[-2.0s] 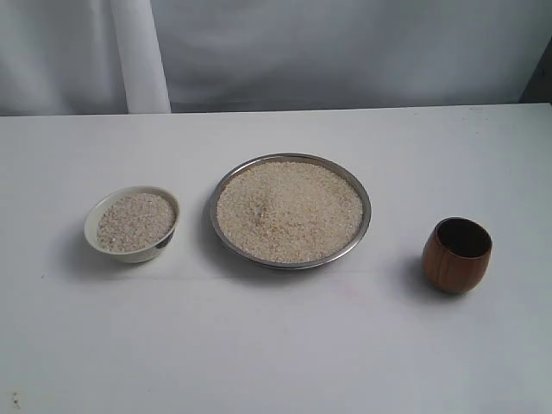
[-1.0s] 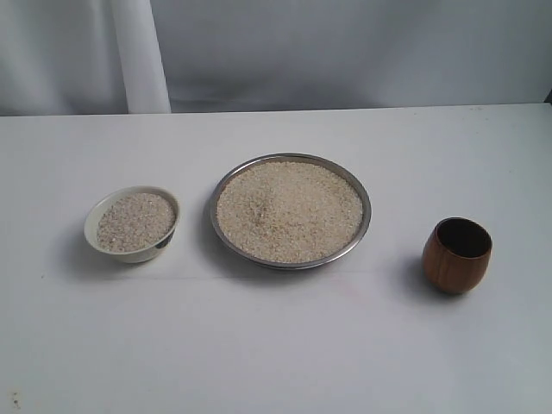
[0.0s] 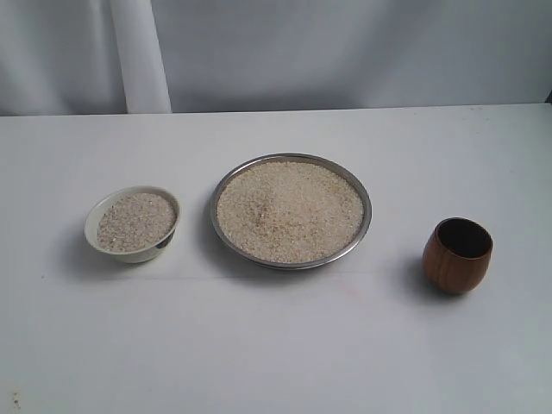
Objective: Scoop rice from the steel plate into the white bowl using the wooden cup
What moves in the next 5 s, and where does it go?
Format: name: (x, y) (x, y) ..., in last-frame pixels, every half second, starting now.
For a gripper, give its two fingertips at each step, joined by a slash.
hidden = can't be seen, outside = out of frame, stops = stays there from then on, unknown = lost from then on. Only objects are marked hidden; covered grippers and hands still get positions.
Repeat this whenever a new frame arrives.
robot's right gripper: outside outside outside (544, 91)/outside (460, 214)/outside (427, 254)/(506, 227) (426, 274)/(503, 249) (415, 267)/(488, 244) (416, 258)/(489, 238) (409, 260)/(479, 240) (411, 257)/(475, 238)

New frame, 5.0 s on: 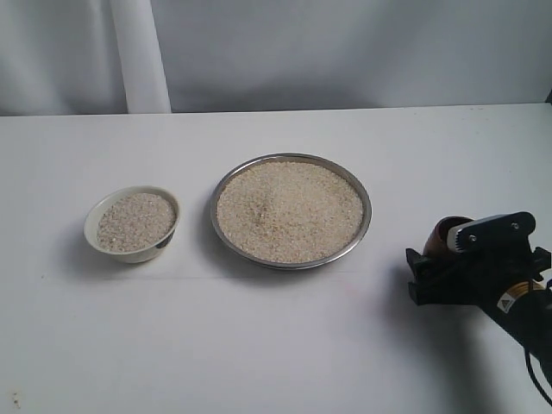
brown wooden cup: (455, 254) (455, 251) (448, 204) (425, 122) (375, 89) hidden (335, 179) hidden hidden (308, 217) (304, 211)
robot's right gripper: (413, 256)/(474, 238) (417, 252)/(469, 236) (409, 209)/(462, 189) (378, 121)/(429, 81) (357, 126)/(372, 62) (370, 168)/(350, 116) (365, 200)/(341, 154) (355, 218)/(331, 174) (335, 225)/(317, 179) (311, 230)/(311, 181) (299, 229)/(313, 182)

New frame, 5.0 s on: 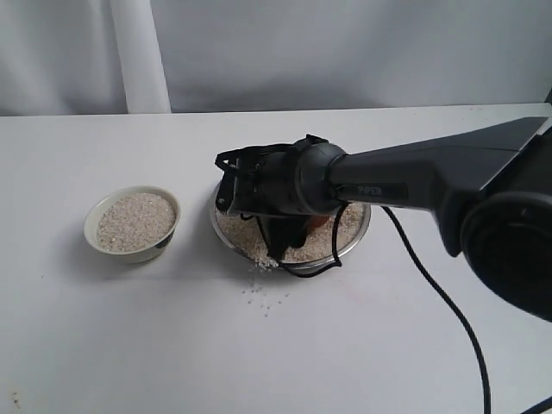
brown wooden cup: (304, 211) (307, 209) (301, 185) (269, 157) (192, 132) hidden hidden hidden (152, 156) (152, 150) (150, 144)
robot's right gripper: (299, 229)/(313, 182) (290, 229)/(319, 190) (281, 208)/(319, 175) (256, 170)/(299, 140) (181, 123)/(223, 83) (142, 160)/(166, 109) (154, 180)/(162, 126) (162, 181)/(147, 129) (168, 172)/(134, 126) (173, 162)/(131, 123) (170, 153)/(123, 117)

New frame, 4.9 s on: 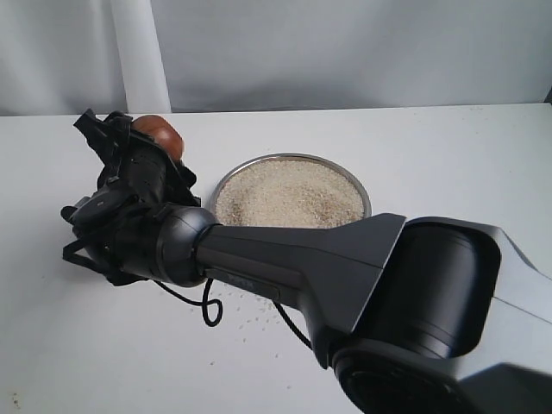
brown wooden cup: (153, 146) (141, 135) (135, 130) hidden hidden (293, 107) (302, 128) (322, 151) hidden hidden hidden
robot's right gripper: (172, 156)/(126, 119) (161, 142)/(109, 108) (156, 135)/(100, 106) (152, 160)/(116, 113) (154, 120)/(168, 55) (278, 144)/(298, 88) (308, 166)/(303, 114) (340, 172)/(320, 127) (359, 193)/(334, 153) (337, 210)/(314, 169) (325, 221)/(308, 177)

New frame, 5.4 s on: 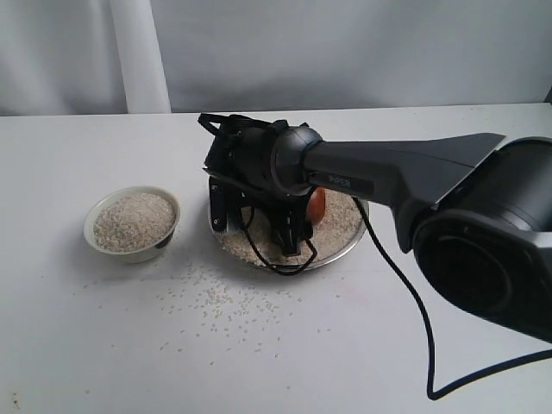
brown wooden cup: (295, 204) (283, 205) (281, 204) (286, 209) (286, 211) (271, 153) (210, 123) (164, 132) hidden (151, 168) (152, 160)
robot's right gripper: (304, 233)/(297, 186) (285, 238)/(282, 191) (278, 235)/(287, 189) (267, 233)/(285, 191) (267, 228)/(296, 190) (249, 169)/(283, 130) (200, 141)/(236, 97) (148, 153)/(172, 102) (140, 188)/(143, 132) (162, 188)/(141, 136) (165, 176)/(128, 131)

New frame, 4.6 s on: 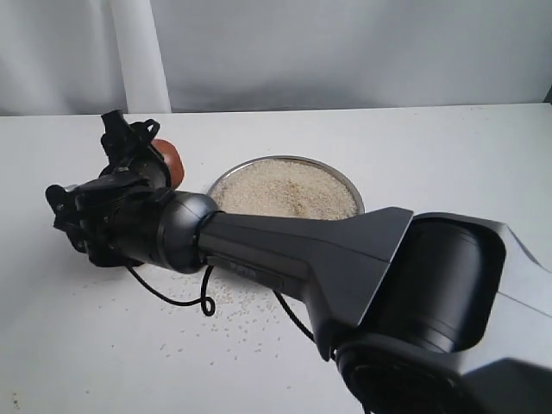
brown wooden cup: (151, 168) (152, 158) (147, 139) (137, 141) (142, 140) (160, 123) (216, 108) (297, 113) (326, 141) (338, 158) (320, 167)
robot's right gripper: (160, 187)/(135, 138) (169, 174)/(129, 131) (168, 150)/(119, 113) (160, 151)/(107, 117) (162, 150)/(108, 117) (161, 154)/(113, 115) (203, 115)/(218, 53) (301, 148)/(296, 94) (346, 161)/(320, 121) (361, 175)/(328, 142) (351, 176)/(317, 146)

